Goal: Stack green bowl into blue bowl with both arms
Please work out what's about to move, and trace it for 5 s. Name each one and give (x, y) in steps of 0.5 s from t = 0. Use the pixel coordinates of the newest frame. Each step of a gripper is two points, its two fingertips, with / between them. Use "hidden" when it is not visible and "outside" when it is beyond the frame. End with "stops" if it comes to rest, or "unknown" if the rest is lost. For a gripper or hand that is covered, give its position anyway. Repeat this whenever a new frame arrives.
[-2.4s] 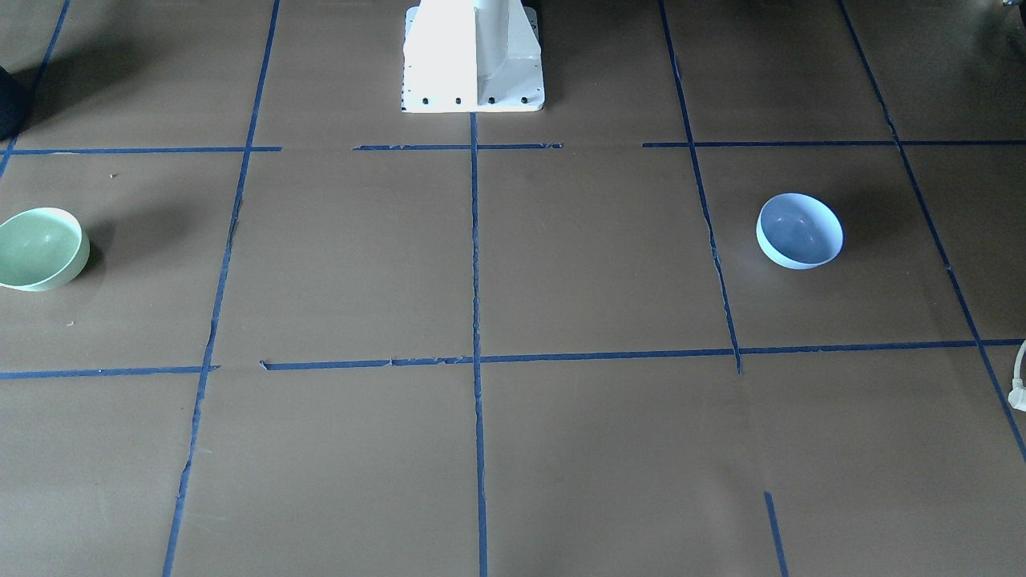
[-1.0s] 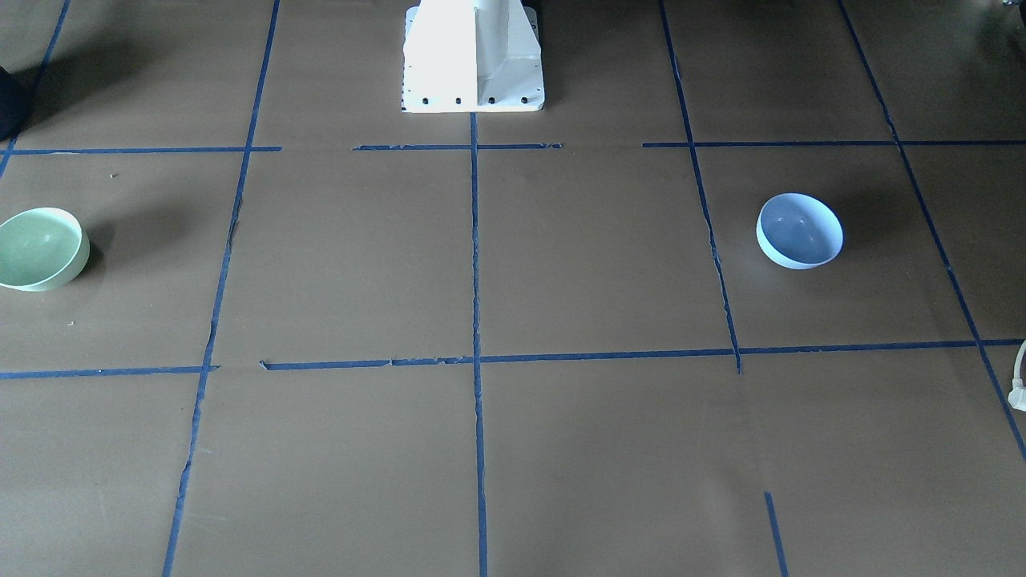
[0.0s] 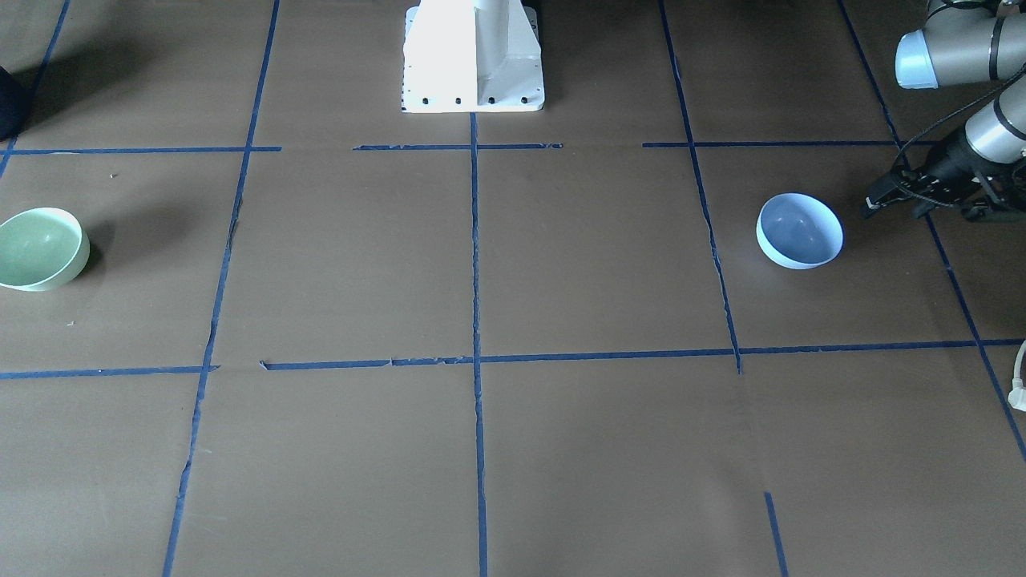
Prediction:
blue bowl: (798, 231) (796, 231) (794, 231) (710, 237) (597, 246) (484, 254) (474, 258) stops
robot's left gripper: (909, 215)/(861, 215) (866, 241)/(823, 242) (840, 243)/(812, 244) (804, 245)/(802, 245) (617, 247)/(616, 247) (510, 250)/(508, 250) (510, 253)/(508, 254) (525, 255)/(504, 258) (536, 235)/(485, 236) (546, 234)/(495, 236) (547, 235)/(496, 237)
robot's right gripper: outside outside outside outside outside outside outside outside outside outside (26, 261)/outside

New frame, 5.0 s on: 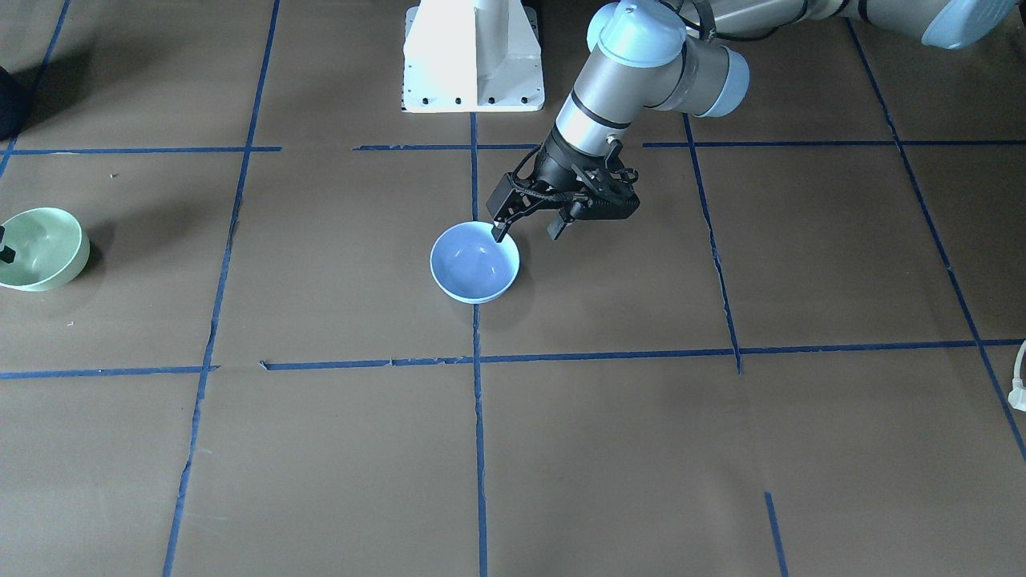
green bowl: (40, 250) (54, 242) (174, 227) (281, 228) (377, 235) (473, 241) (477, 248) (472, 254) stops
robot's left gripper: (547, 235)/(496, 237) (547, 235)/(496, 236) (554, 221)/(502, 221) (593, 185)/(544, 179) (604, 178)/(555, 171) (606, 180)/(558, 174) (607, 182)/(558, 176) (607, 182)/(558, 176) (630, 190)/(581, 188) (742, 190)/(688, 190) (920, 176)/(856, 168)
robot's right gripper: (24, 261)/outside (45, 260)/(34, 264) (145, 245)/(142, 246) (360, 234)/(357, 235) (441, 234)/(438, 234) (456, 245)/(452, 246) (453, 250)/(447, 251) (443, 239)/(401, 242) (282, 224)/(237, 226) (43, 243)/outside outside

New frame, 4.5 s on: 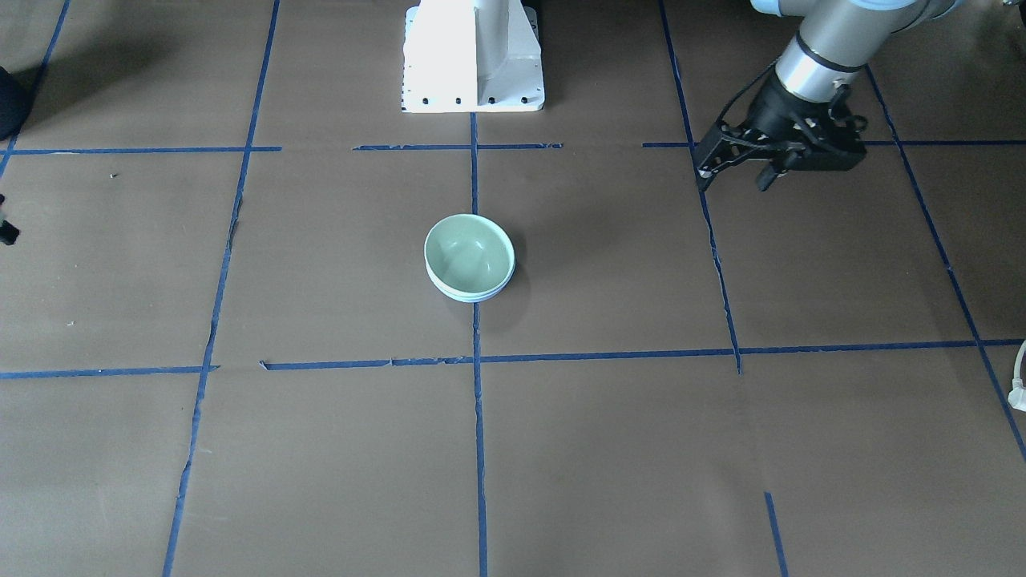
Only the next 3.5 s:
robot's left gripper: (753, 188)/(698, 188) (933, 176)/(869, 167) outside outside outside outside/(1023, 112) outside/(1022, 112) outside
robot's right gripper: (30, 244)/outside outside outside outside outside stops

